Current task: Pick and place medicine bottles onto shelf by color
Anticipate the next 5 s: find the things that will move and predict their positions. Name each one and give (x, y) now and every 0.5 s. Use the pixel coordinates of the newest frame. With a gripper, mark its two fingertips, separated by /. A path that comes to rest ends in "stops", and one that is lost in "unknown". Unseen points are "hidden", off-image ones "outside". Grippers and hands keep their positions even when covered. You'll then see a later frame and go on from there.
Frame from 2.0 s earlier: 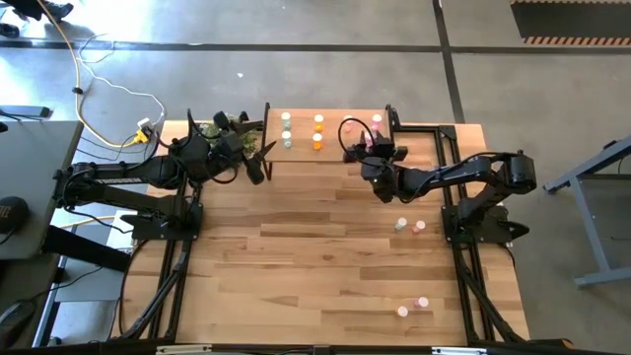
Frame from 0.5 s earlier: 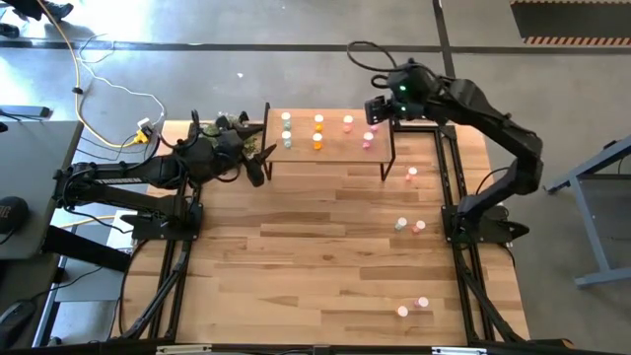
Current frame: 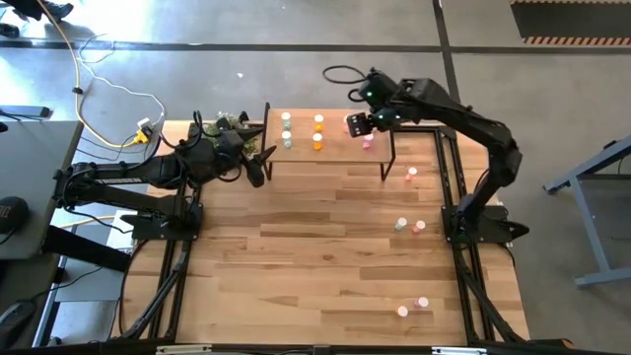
robot's right gripper: (360, 128)/(372, 124) (360, 138)/(372, 134) (363, 137)/(375, 133) (362, 140)/(374, 135) (366, 139)/(379, 135) (371, 139)/(383, 135) (373, 139)/(384, 135) (372, 141)/(384, 137) (400, 123)/(413, 119) (422, 135)/(435, 135) (426, 151)/(438, 155)

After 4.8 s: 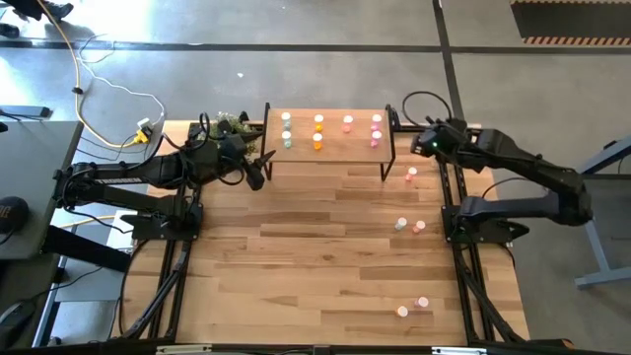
coral bottle with white cap: (410, 175) (410, 175) (410, 175) (410, 175) (410, 175) (410, 175) (410, 175) (410, 174) (410, 172) (412, 165) (415, 152)
robot's right gripper: (424, 145)/(435, 149) (424, 156)/(436, 163) (420, 156)/(428, 166) (410, 164)/(418, 173) (406, 168)/(415, 177) (407, 167)/(416, 175) (408, 168)/(415, 174) (409, 169)/(414, 174) (408, 169)/(414, 173) (411, 162)/(416, 166) (414, 152)/(419, 156)

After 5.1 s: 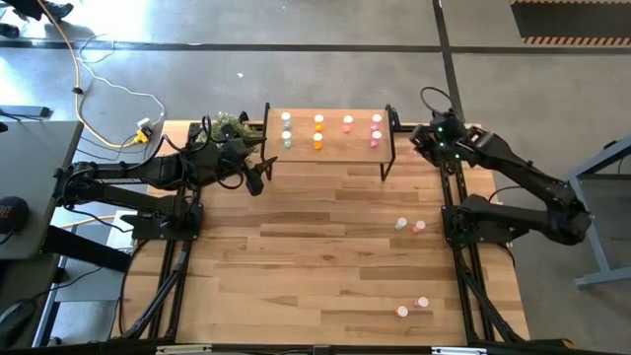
coral bottle with white cap: (416, 150) (405, 127) (394, 107) (386, 89) hidden hidden hidden hidden hidden hidden hidden
robot's right gripper: (414, 149)/(419, 154) (409, 126)/(413, 131) (399, 108)/(400, 112) (395, 86)/(396, 88) (374, 96)/(380, 97) (356, 118)/(362, 115) (349, 137)/(354, 132) (346, 142)/(351, 137) stops

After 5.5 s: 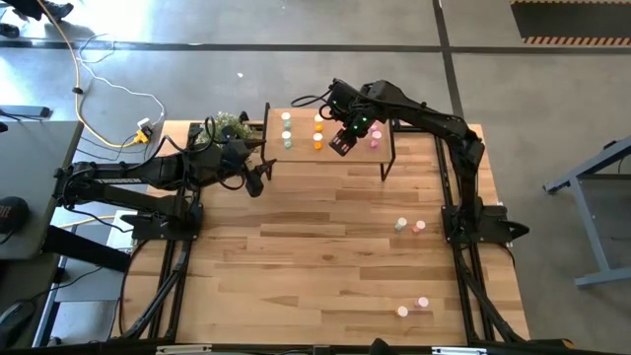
robot's left gripper: (267, 142)/(276, 159) (267, 142)/(276, 159) (267, 142)/(276, 159) (270, 149)/(278, 168) (275, 163)/(278, 183) (276, 166)/(278, 186) (274, 165)/(279, 181) (275, 176)/(280, 191) stops
robot's right gripper: (344, 142)/(350, 136) (343, 141)/(350, 134) (349, 127)/(357, 121) (367, 148)/(377, 142) (379, 193)/(391, 192) (390, 236)/(401, 235) (426, 256)/(437, 249) (427, 265)/(435, 258) (419, 298)/(423, 285) (411, 313)/(413, 298) (406, 317)/(408, 302)

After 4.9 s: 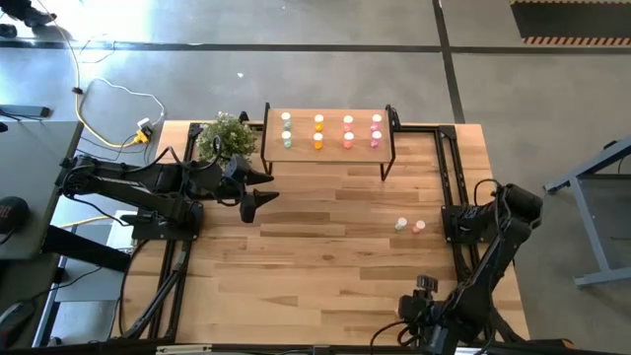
orange bottle with white cap: hidden (401, 312) (401, 312) (401, 312) (401, 312) (401, 312) (400, 310) (395, 306) (382, 293) (353, 258) (334, 209)
robot's left gripper: (274, 179)/(279, 194) (274, 179)/(279, 194) (274, 178)/(279, 192) (274, 178)/(279, 192) (274, 178)/(279, 192) (274, 178)/(279, 192) (274, 178)/(279, 192) (274, 178)/(279, 192) (273, 173)/(279, 187) (273, 165)/(279, 180) (270, 158)/(276, 173)
robot's right gripper: (406, 321)/(408, 306) (410, 301)/(413, 288) (411, 292)/(413, 280) (404, 313)/(403, 299) (403, 319)/(402, 305) (401, 318)/(401, 304) (400, 315)/(400, 306) (400, 314)/(400, 307) (382, 302)/(383, 295) (351, 269)/(352, 262) (333, 215)/(335, 209)

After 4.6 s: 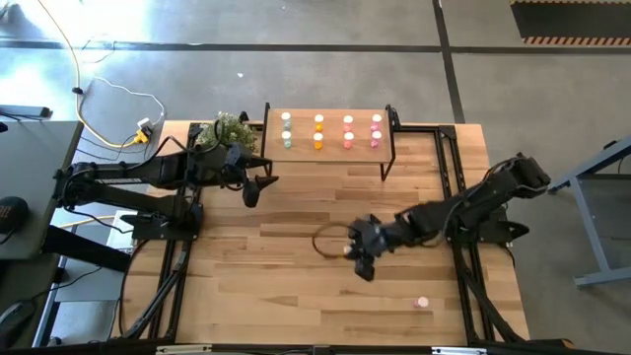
orange bottle with white cap: (347, 250) (331, 199) (327, 151) (326, 153) (318, 158) (319, 151) (320, 145) (320, 151) (317, 143) (318, 147) (319, 150)
robot's left gripper: (272, 163)/(278, 178) (269, 156)/(275, 171) (266, 150)/(274, 164) stops
robot's right gripper: (346, 258)/(347, 252) (332, 203)/(334, 197) (328, 156)/(330, 150) (325, 158)/(326, 152) (317, 162)/(318, 156) (318, 155)/(319, 149) (320, 149)/(321, 143) (323, 155)/(323, 148) (316, 148)/(316, 141) (318, 153)/(319, 147) (319, 157)/(319, 151)

